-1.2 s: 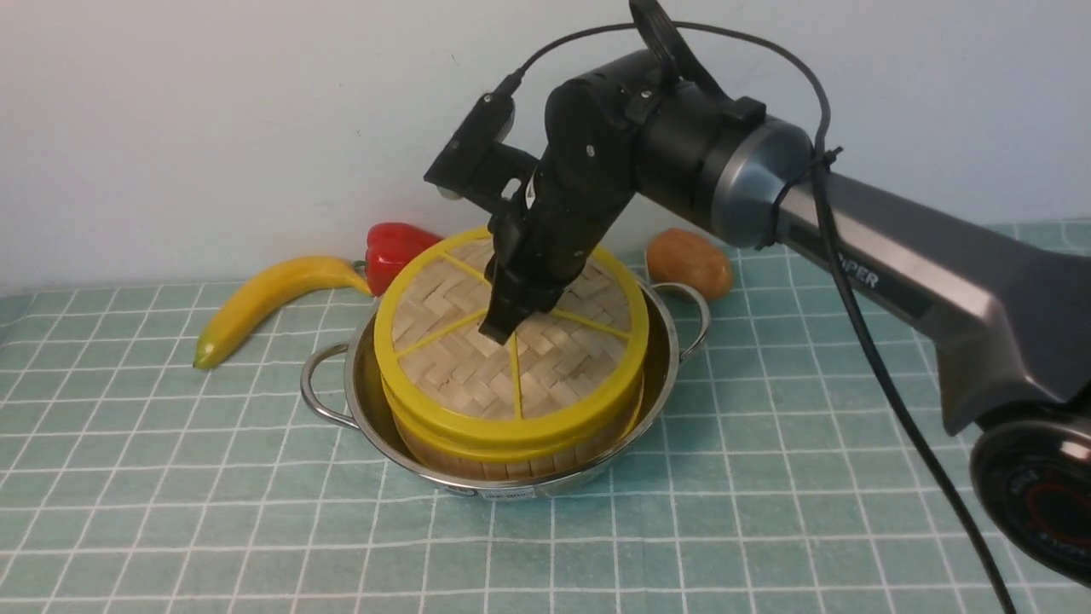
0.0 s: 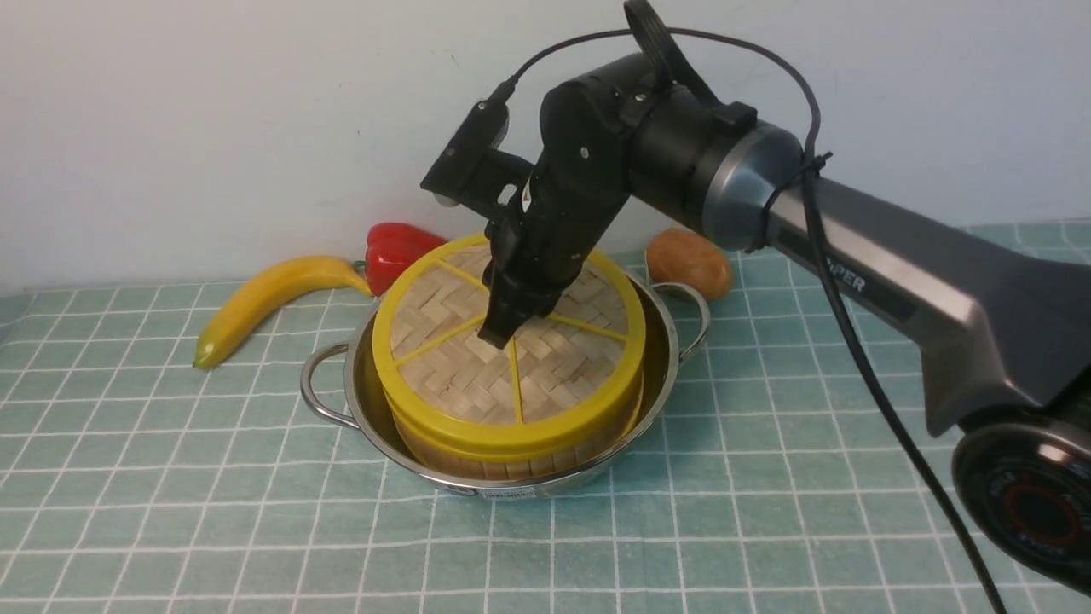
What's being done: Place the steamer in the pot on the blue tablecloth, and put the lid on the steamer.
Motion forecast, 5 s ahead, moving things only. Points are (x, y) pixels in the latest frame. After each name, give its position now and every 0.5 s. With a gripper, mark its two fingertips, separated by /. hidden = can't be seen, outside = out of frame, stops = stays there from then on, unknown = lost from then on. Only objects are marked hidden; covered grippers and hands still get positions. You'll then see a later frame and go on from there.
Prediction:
robot's right gripper: (507, 310)/(516, 295) (504, 318)/(515, 300) (505, 131)/(515, 121) (461, 74)/(462, 74) (727, 160)/(730, 158) outside outside outside outside stops

